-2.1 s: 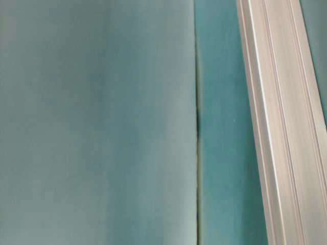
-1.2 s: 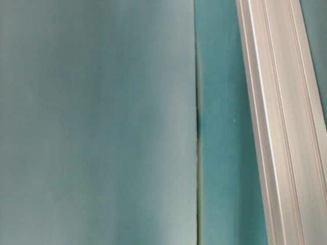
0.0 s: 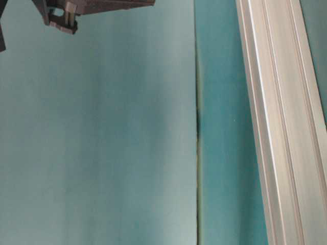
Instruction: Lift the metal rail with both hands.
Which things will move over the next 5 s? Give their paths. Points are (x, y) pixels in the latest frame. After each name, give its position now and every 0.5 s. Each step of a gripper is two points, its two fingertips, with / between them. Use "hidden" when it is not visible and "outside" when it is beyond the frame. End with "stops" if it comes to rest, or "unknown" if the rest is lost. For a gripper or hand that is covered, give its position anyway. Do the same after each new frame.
metal rail: (289, 124) (289, 124) (289, 124) (289, 124) (289, 124) (289, 124) (288, 124) (288, 124) (288, 124) (245, 125) (174, 128)
right gripper: (155, 2)/(153, 1) (165, 1)/(164, 0) (162, 22)/(160, 21) (190, 19)/(189, 18) (225, 21)/(228, 15) (261, 25)/(282, 0) (275, 23)/(296, 0) (281, 13)/(296, 0) (281, 13)/(296, 0) (241, 7)/(253, 0) (175, 0)/(182, 0)

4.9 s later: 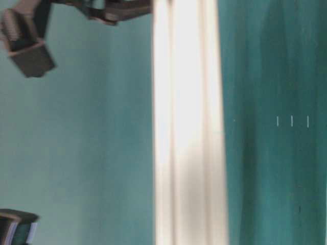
metal rail: (189, 128) (115, 129) (56, 129) (5, 128) (35, 126) (121, 122) (207, 119) (255, 122) (280, 124) (286, 124) (290, 124)
right gripper: (186, 0)/(194, 0) (127, 0)/(132, 0) outside outside outside outside outside outside (282, 0)/(295, 0) (287, 0)/(300, 0) (290, 0)/(303, 0)
left gripper: outside outside outside outside outside outside (207, 238)/(223, 244) (248, 242)/(264, 244) (274, 243)/(290, 244) (281, 244)/(296, 244) (286, 243)/(301, 244)

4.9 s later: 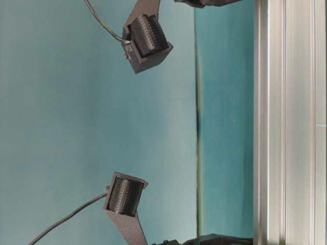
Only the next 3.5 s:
right gripper: (290, 0)/(303, 0) (290, 0)/(303, 0) (284, 0)/(307, 0) (281, 0)/(309, 0) (227, 10)/(248, 2) (174, 21)/(186, 5) (122, 16)/(129, 1) outside
left gripper: (286, 244)/(300, 244) (285, 241)/(301, 244) (268, 229)/(309, 242) (256, 226)/(313, 244) (217, 227)/(252, 244) (178, 228)/(191, 244) (132, 238)/(138, 244) outside

